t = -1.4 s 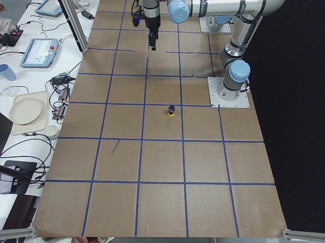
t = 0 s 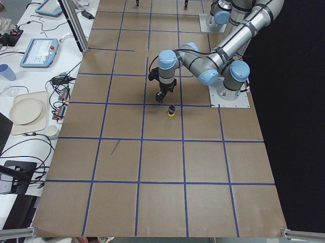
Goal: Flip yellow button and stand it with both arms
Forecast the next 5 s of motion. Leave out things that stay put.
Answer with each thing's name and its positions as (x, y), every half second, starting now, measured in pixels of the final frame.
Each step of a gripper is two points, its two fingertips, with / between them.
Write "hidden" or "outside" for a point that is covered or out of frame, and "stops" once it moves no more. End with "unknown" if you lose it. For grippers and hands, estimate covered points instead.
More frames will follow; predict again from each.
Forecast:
yellow push button with black body: (171, 111) (171, 111) (171, 111) (171, 111) (171, 111) (171, 110) (169, 94) (168, 62) (166, 30) hidden hidden
robot's left gripper: (162, 103)/(171, 93) (163, 114)/(173, 105) (168, 115)/(178, 106) (168, 114)/(178, 106) (168, 113)/(177, 106) (170, 111)/(174, 108) (168, 100)/(171, 97) (166, 70)/(169, 66) (164, 35)/(165, 30) (167, 10)/(167, 4) outside

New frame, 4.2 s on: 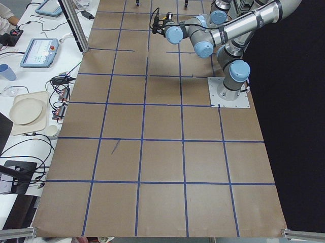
robot's left gripper: (165, 25)/(166, 20) (167, 4)/outside outside outside outside outside outside outside outside outside (168, 3)/outside

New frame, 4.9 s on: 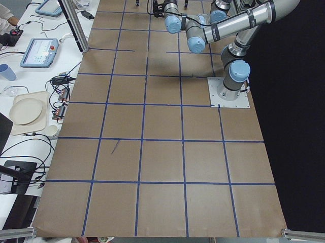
robot's left gripper: (168, 2)/outside (164, 8)/outside (156, 24)/(154, 8) (156, 48)/(153, 34) (155, 43)/(153, 32) (149, 35)/(150, 25) (149, 37)/(150, 27) (156, 39)/(156, 29) stops
robot's right gripper: outside outside outside outside outside outside outside outside (157, 1)/outside stops

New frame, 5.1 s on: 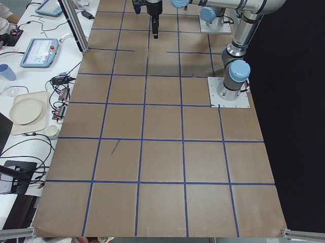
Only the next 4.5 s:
robot's right gripper: (157, 2)/outside (157, 2)/outside (157, 1)/outside outside outside outside stops

